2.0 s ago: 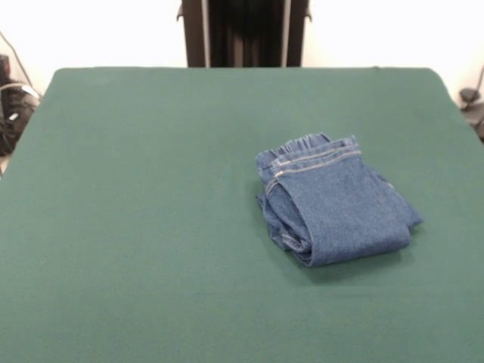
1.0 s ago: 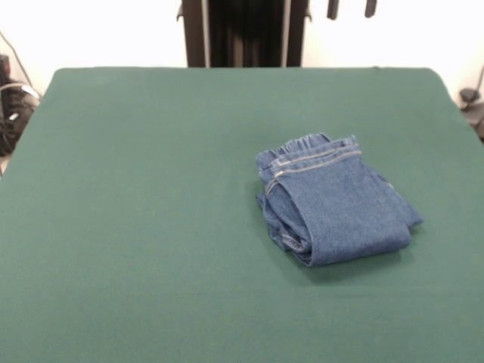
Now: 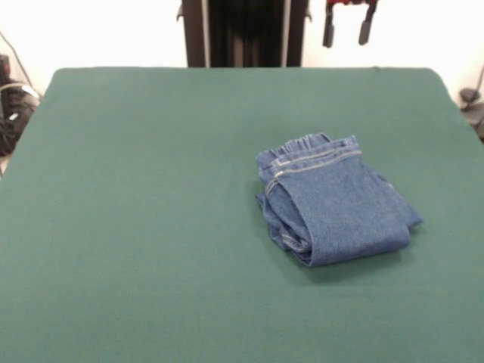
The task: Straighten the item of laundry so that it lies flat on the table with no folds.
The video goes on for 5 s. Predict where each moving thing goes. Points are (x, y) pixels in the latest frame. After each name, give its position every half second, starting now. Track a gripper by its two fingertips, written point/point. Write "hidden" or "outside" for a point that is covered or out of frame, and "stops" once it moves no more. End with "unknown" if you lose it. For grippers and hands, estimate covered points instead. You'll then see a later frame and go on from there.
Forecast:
gripper: (360, 47)/(334, 49) (359, 65)/(333, 66) (351, 79)/(324, 79) (344, 90)/(316, 90) (328, 111)/(300, 110) (323, 125)/(294, 124) (332, 130)/(302, 130) (325, 138)/(295, 138) (325, 144)/(296, 144) (328, 148)/(299, 149) (327, 159)/(299, 161)

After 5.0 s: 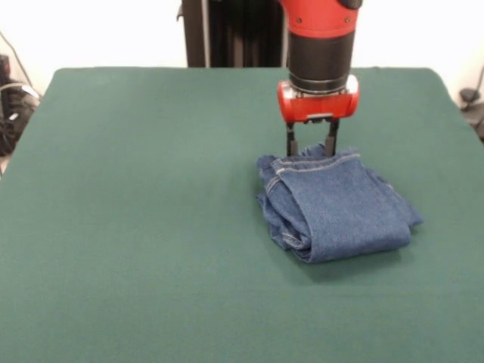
blue denim jeans: (332, 204) (332, 205) (332, 205) (333, 204) (335, 202) (335, 201) (335, 197) (334, 186) (332, 174) (329, 164) (326, 152)
gripper: (327, 157)/(299, 159) (313, 164)/(313, 164) (314, 165)/(314, 165) (317, 158)/(317, 158) (319, 143)/(319, 143) (319, 142)/(319, 142) (319, 135)/(319, 135) (322, 110)/(322, 110) (324, 88)/(324, 88) (324, 72)/(324, 72) (323, 56)/(323, 56)

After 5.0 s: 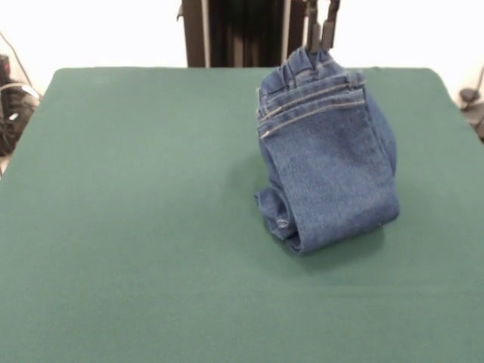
blue denim jeans: (325, 151) (318, 193) stops
gripper: (323, 52)/(323, 52) (319, 20)/(319, 20) outside outside (296, 31)/(296, 31) (298, 58)/(298, 58) (301, 82)/(301, 82) (304, 95)/(304, 95) (297, 96)/(297, 96) (294, 97)/(288, 98) (306, 96)/(276, 101)

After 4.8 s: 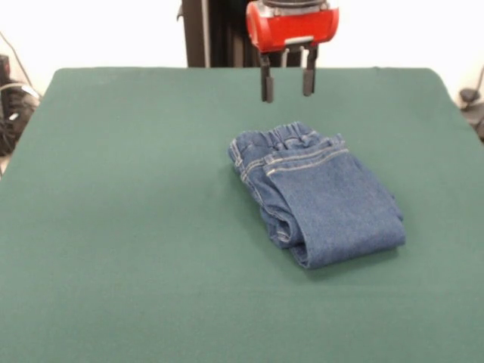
gripper: (305, 96)/(278, 100) (307, 98)/(278, 103) (303, 101)/(276, 108) (299, 108)/(276, 117) (307, 116)/(288, 127) (299, 118)/(281, 130) (271, 117)/(254, 130) (277, 121)/(263, 134) (303, 122)/(292, 135) (304, 128)/(294, 141) (301, 130)/(291, 144)

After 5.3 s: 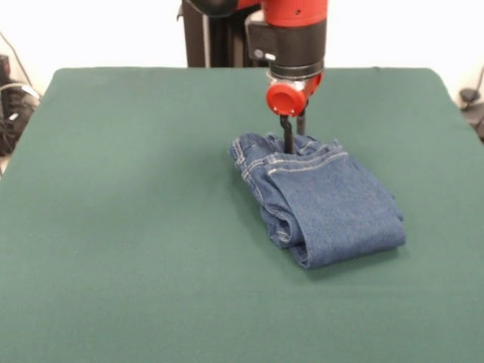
blue denim jeans: (319, 196) (319, 197) (319, 197) (319, 197) (316, 197) (314, 197) (311, 196) (304, 193) (298, 191) (288, 186) (275, 179)
gripper: (302, 137)/(293, 150) (298, 146)/(294, 153) (294, 153)/(294, 154) (294, 153)/(293, 153) (285, 152)/(285, 152) (280, 149)/(280, 149) (275, 149)/(275, 149) (250, 148)/(250, 148) (241, 147)/(241, 148) (221, 145)/(221, 146) (197, 139)/(197, 139)

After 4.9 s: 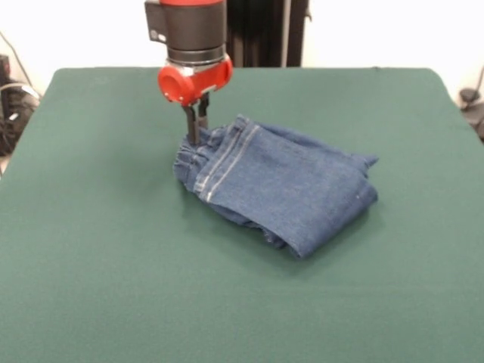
blue denim jeans: (277, 180) (268, 176) (266, 174) (247, 170) (225, 166) (200, 157) (181, 147) (183, 152) (197, 160) (203, 152) (200, 147)
gripper: (204, 140)/(204, 141) (189, 135)/(189, 135) (187, 132)/(186, 132) (163, 122)/(162, 122) (139, 106)/(139, 106) (114, 88)/(114, 89) (94, 77)/(93, 77) (103, 87)/(103, 87) (157, 98)/(157, 98) (192, 73)/(192, 73) (170, 70)/(169, 70)

